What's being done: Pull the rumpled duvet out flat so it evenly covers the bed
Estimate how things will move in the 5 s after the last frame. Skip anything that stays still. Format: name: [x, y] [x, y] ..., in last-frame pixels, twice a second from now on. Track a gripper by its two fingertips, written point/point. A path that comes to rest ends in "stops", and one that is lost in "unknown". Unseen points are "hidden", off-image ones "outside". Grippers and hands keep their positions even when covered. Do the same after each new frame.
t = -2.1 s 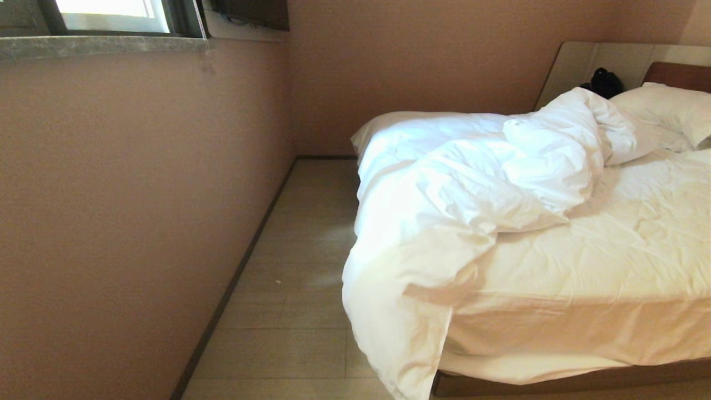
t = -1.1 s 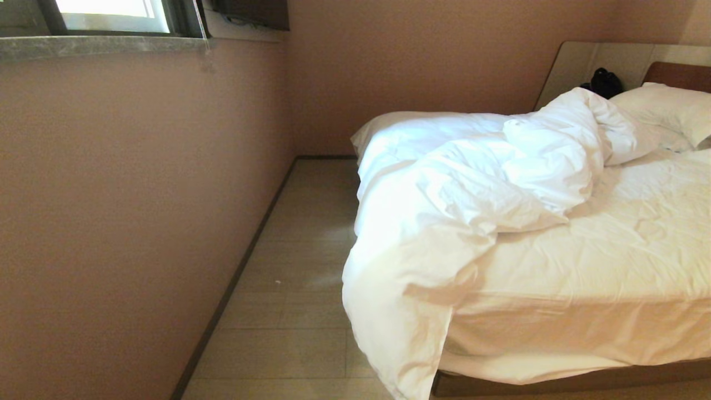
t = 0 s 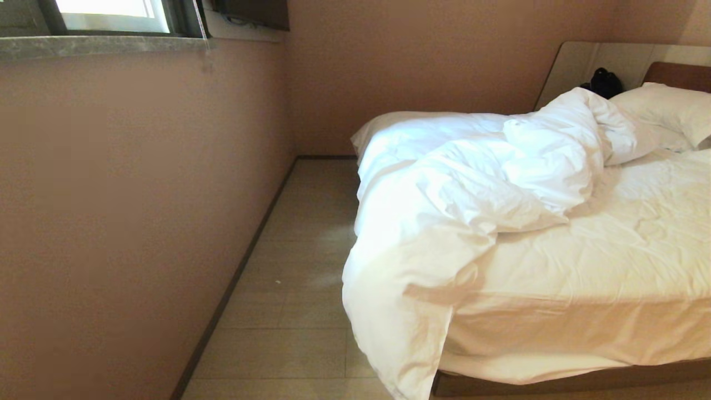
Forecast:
white duvet: [471, 204] [471, 204] [470, 203] [470, 202] [465, 196] [464, 197] [472, 207] [479, 217] [479, 217] [451, 217] [415, 216]

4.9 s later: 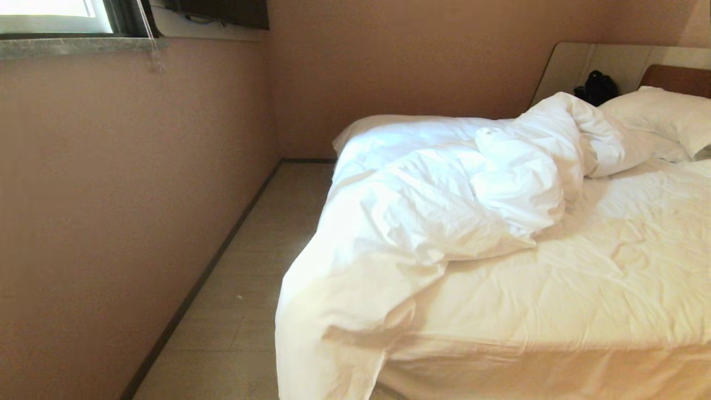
white duvet: [420, 216] [382, 216] [350, 215] [318, 214] [287, 213] [265, 210] [244, 206] [225, 202] [218, 194] [214, 191] [213, 190]

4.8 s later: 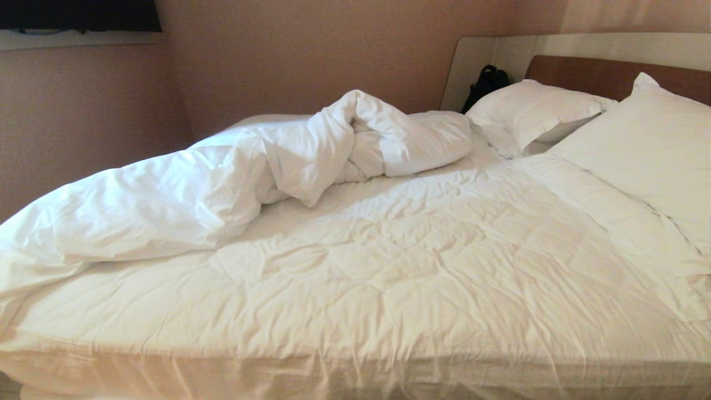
robot's left gripper: outside outside outside outside [3, 273]/[5, 272] [148, 199]/[149, 198] [176, 188]/[178, 188] [194, 187]/[195, 187] [208, 192]/[209, 192] [211, 191]/[228, 192] [205, 189]/[236, 191]

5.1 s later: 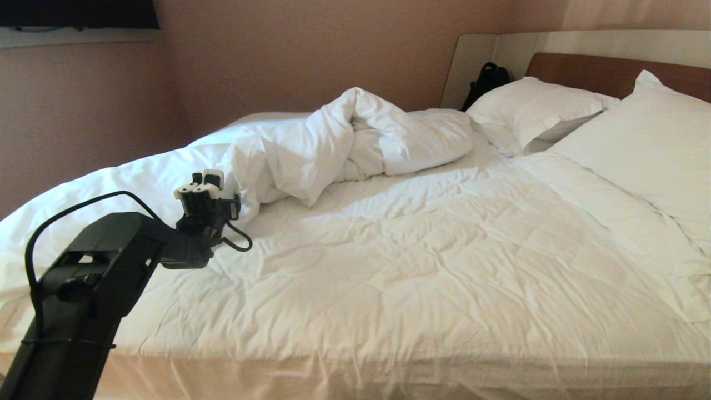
white duvet: [213, 190] [213, 190] [213, 190] [213, 190] [216, 191] [220, 192] [223, 197] [224, 207] [220, 219] [216, 230] [211, 239]
robot's left gripper: [204, 190]/[238, 192] [205, 194]/[242, 196] [208, 195]/[240, 197] [223, 193]/[224, 193] [237, 186]/[238, 186] [271, 183]/[272, 183] [276, 180]/[277, 180] [250, 209]/[252, 209] [231, 243]/[233, 243] [243, 267]/[245, 267] [241, 294]/[243, 294]

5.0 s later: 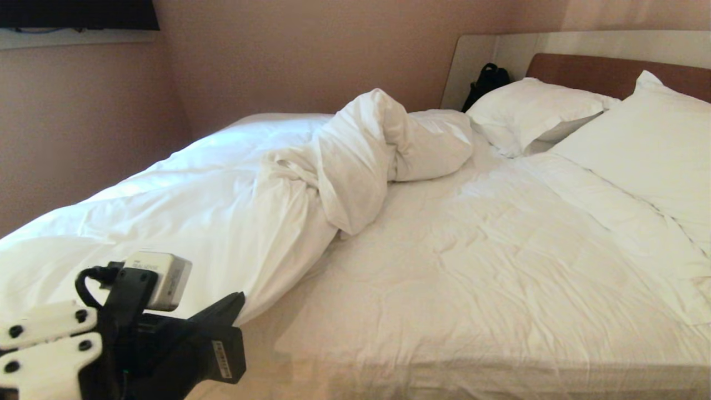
white duvet: [211, 239] [208, 246] [207, 250] [207, 251] [207, 253] [207, 254] [207, 254] [207, 254] [207, 255] [208, 258] [210, 260]
robot's left gripper: [241, 294]/[243, 294] [231, 313]/[233, 314] [232, 329]/[234, 330] [230, 349]/[233, 350] [211, 366]/[213, 367] [197, 387]/[199, 389] outside outside [187, 393]/[189, 395] [183, 377]/[201, 398] [158, 329]/[207, 348]

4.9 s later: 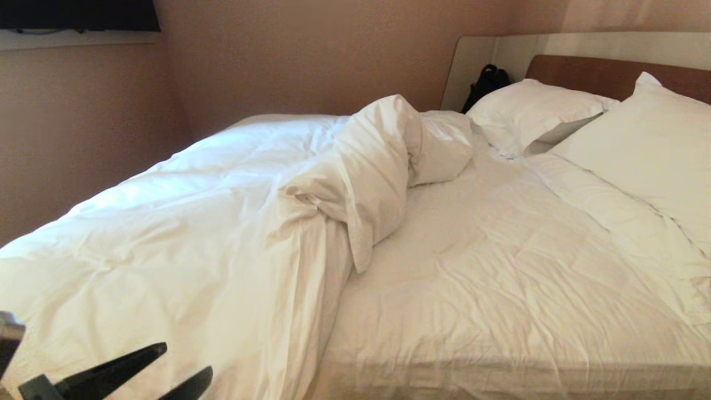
robot's left gripper: [165, 339]/[210, 365] [123, 255]/[174, 239] [121, 233]/[123, 232] [66, 269]/[68, 268] [49, 272]/[51, 271] [40, 307]/[41, 305] [46, 315]/[48, 313] [28, 325]/[29, 323] [28, 347]/[29, 346] [5, 362]/[6, 360] outside

